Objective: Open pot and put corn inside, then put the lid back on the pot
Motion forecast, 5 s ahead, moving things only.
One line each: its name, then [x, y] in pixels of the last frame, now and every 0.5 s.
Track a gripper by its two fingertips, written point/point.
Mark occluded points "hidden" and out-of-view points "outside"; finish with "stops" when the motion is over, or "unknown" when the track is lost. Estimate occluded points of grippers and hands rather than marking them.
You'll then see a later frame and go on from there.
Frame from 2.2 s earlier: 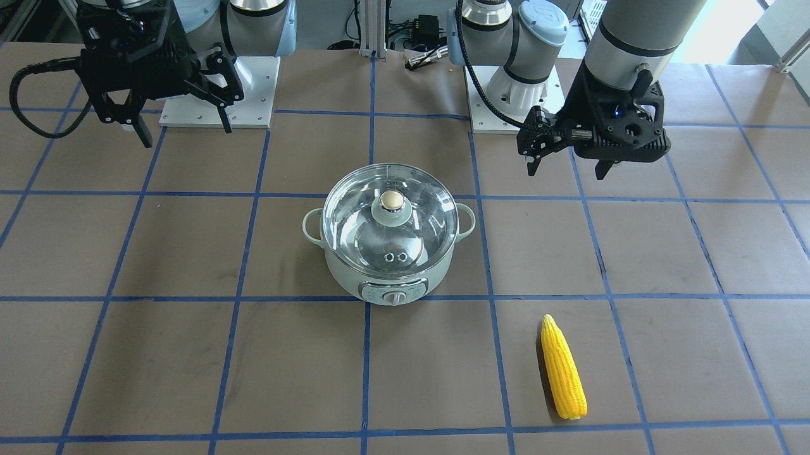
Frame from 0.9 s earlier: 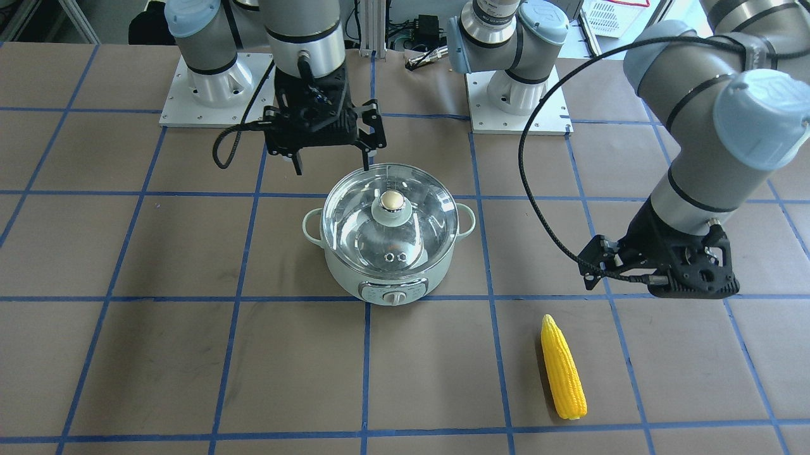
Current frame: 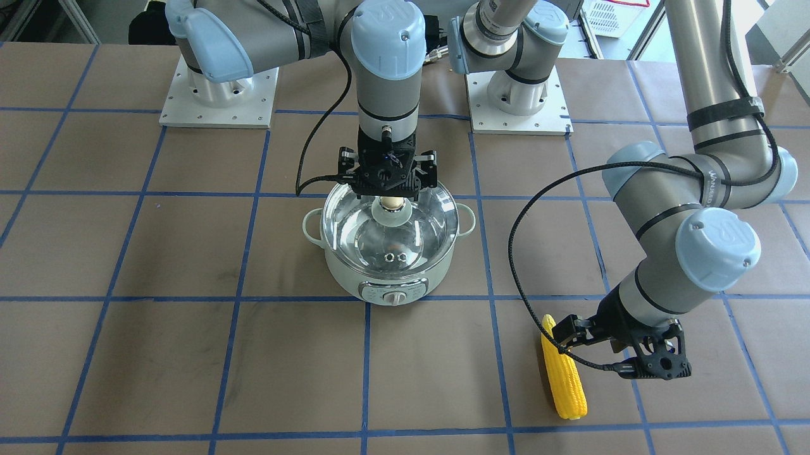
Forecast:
glass pot lid with knob: [390, 217] [390, 217] [390, 217] [366, 225] [325, 238] [285, 248] [247, 252] [209, 257] [198, 257] [199, 256] [224, 249]
yellow corn cob: [563, 368] [563, 368] [563, 368] [570, 356] [583, 336] [566, 310] [498, 272] [429, 235] [408, 228] [406, 233] [402, 237]
robot's left gripper: [611, 347]/[561, 348] [593, 354]/[547, 355] [582, 356]/[538, 358] [573, 359]/[550, 360] [587, 346]/[566, 349] [563, 289]/[546, 292] [449, 224]/[432, 227] [413, 200]/[397, 202] [413, 201]/[398, 203] [413, 207]/[397, 210] [432, 195]/[385, 203]
robot's right gripper: [411, 203]/[359, 199] [413, 212]/[362, 208] [409, 217]/[371, 214] [405, 218]/[377, 216] [384, 217]/[353, 216] [263, 242]/[228, 243] [202, 248]/[167, 251] stops

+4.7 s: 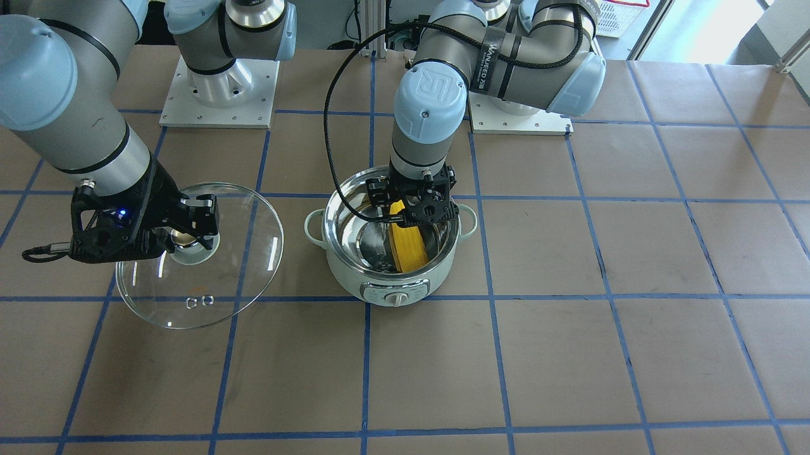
glass pot lid with knob: [200, 255] [248, 243] [296, 230] [343, 219] [387, 211] [394, 211] [394, 213] stops
yellow corn cob: [405, 236] [398, 237] [392, 238] stops
robot's left gripper: [423, 202]/[389, 208] [443, 193]/[393, 201] [488, 207]/[435, 215] [532, 222]/[477, 225] [547, 226]/[491, 228] [553, 207]/[497, 209] [571, 179]/[512, 180] [572, 168]/[512, 169] stops
robot's right gripper: [203, 244]/[169, 246] [206, 242]/[172, 244] [266, 230]/[233, 229] [365, 207]/[335, 204] [405, 200]/[377, 197] [406, 204]/[379, 200] [407, 208]/[380, 205] [407, 211]/[380, 208] [404, 213]/[377, 210] stops

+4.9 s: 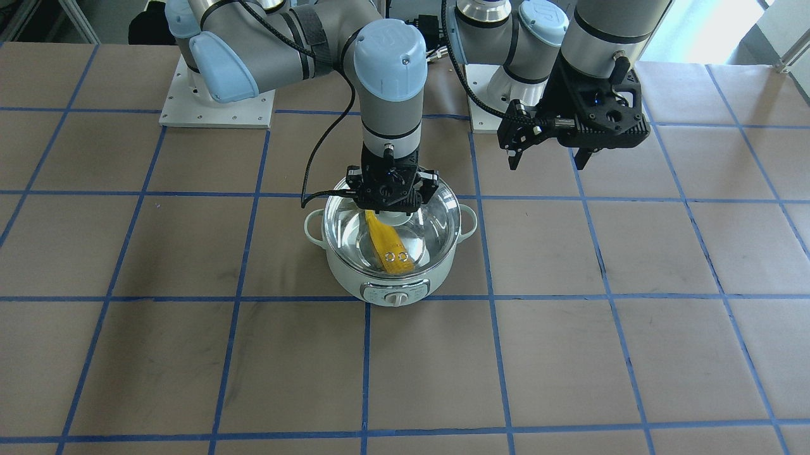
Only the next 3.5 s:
robot's right gripper: [404, 217]/[377, 215] [404, 219]/[377, 217] [414, 218]/[361, 214] [314, 202]/[252, 206] [222, 139]/[148, 144] [228, 132]/[155, 139] stops

